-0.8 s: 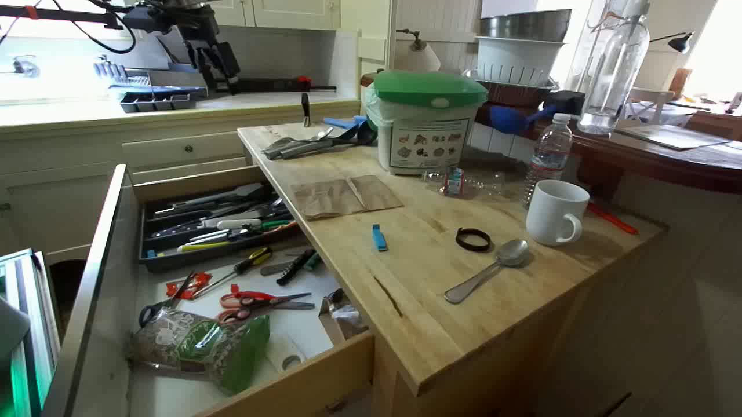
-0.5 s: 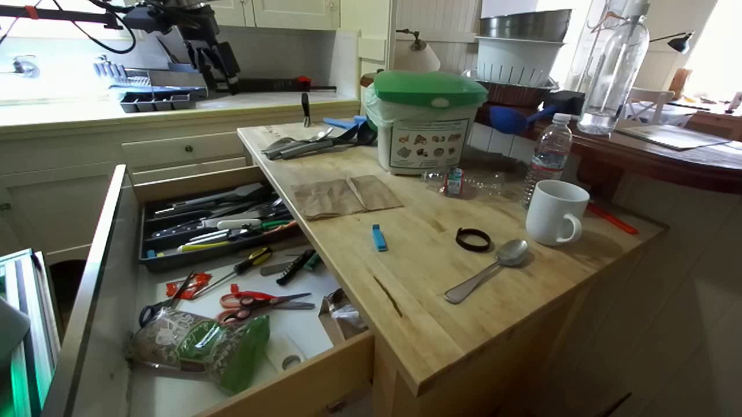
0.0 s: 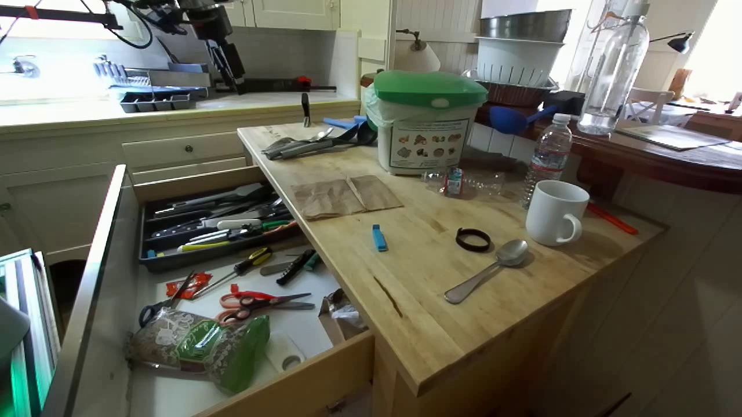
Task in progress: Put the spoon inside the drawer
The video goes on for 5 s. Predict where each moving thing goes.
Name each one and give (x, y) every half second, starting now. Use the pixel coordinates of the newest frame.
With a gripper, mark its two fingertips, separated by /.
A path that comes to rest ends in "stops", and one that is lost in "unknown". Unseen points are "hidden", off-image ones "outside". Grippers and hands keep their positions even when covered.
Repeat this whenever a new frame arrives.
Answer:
silver metal spoon: (301, 141) (301, 141) (301, 141) (301, 141) (301, 141) (301, 141) (301, 141) (301, 141) (301, 141) (301, 130) (280, 119)
gripper: (244, 94)/(231, 87) (273, 107)/(264, 102) (287, 122)/(280, 117) (296, 133)/(290, 127) (299, 131)/(292, 125) (302, 136)/(296, 128) (301, 142)/(298, 137) (306, 145)/(303, 140) (307, 142)/(306, 141) (308, 136)/(308, 135) (294, 114)/(293, 113)

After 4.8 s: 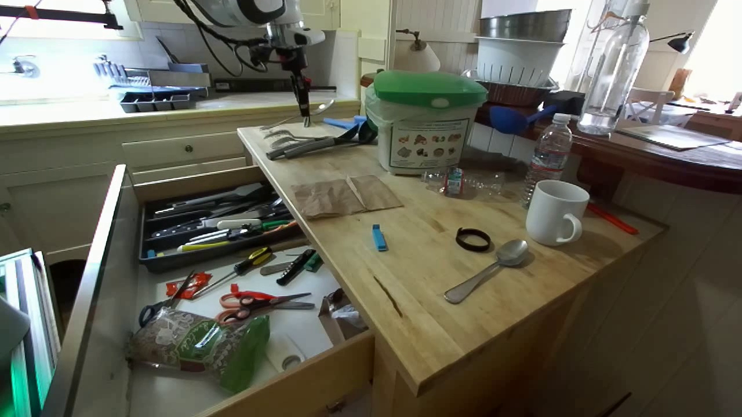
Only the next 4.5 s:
silver metal spoon: (301, 115) (249, 126) (201, 141) (184, 174) (197, 192) (218, 196) (232, 202) (240, 207) stops
gripper: (306, 117)/(306, 116) (265, 121)/(264, 120) (210, 142)/(209, 141) (190, 178)/(188, 177) (208, 193)/(207, 192) (228, 196)/(227, 195) (240, 201)/(240, 200) (247, 207)/(246, 206) (247, 210)/(247, 206) (234, 196)/(231, 185)

